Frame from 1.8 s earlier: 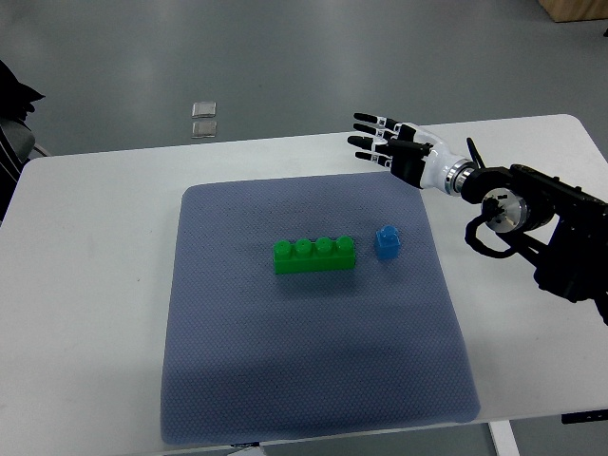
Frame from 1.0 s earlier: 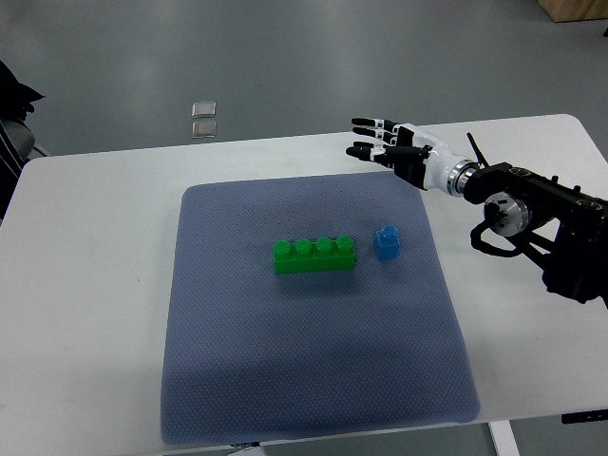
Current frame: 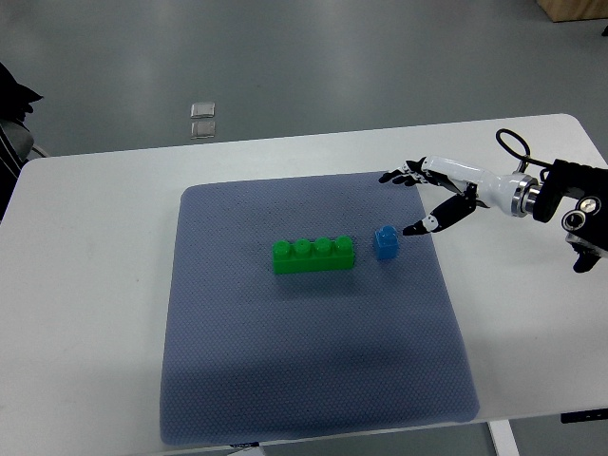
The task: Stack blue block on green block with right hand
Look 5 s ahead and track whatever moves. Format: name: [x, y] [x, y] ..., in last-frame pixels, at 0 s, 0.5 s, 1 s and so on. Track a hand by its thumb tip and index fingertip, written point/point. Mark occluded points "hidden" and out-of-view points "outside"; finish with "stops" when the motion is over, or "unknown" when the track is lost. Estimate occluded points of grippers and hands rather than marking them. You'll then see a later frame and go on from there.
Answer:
blue block: [388, 243] [388, 243] [388, 243] [388, 243] [388, 243] [387, 242] [384, 239] [368, 224] [342, 215] [330, 221] [325, 230]
five-fingered robot hand: [404, 232]/[380, 180] [407, 257]/[387, 210] [397, 256]/[378, 212] [392, 256]/[371, 217] [390, 252]/[370, 218] [390, 252]/[369, 219] [387, 247]/[367, 217] [370, 233]/[351, 202] [345, 225]/[324, 193] [332, 231]/[311, 199] [327, 239]/[307, 208]

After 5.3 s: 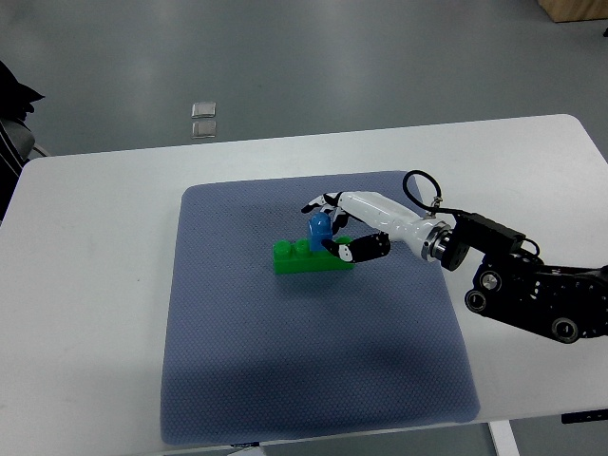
five-fingered robot hand: [323, 242]/[302, 211] [324, 244]/[303, 215] [327, 246]/[307, 216] [326, 251]/[306, 221] [328, 250]/[308, 222] [327, 252]/[307, 224] [327, 256]/[305, 225] [327, 260]/[303, 225] [328, 263]/[302, 224] [329, 265]/[303, 222] [329, 257]/[304, 205]

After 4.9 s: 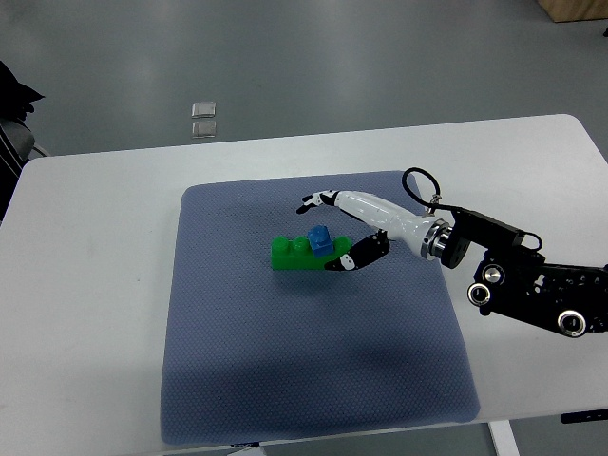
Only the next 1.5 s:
five-fingered robot hand: [325, 267]/[297, 212] [346, 216]/[331, 175] [368, 166]/[365, 137] [389, 115]/[399, 100]

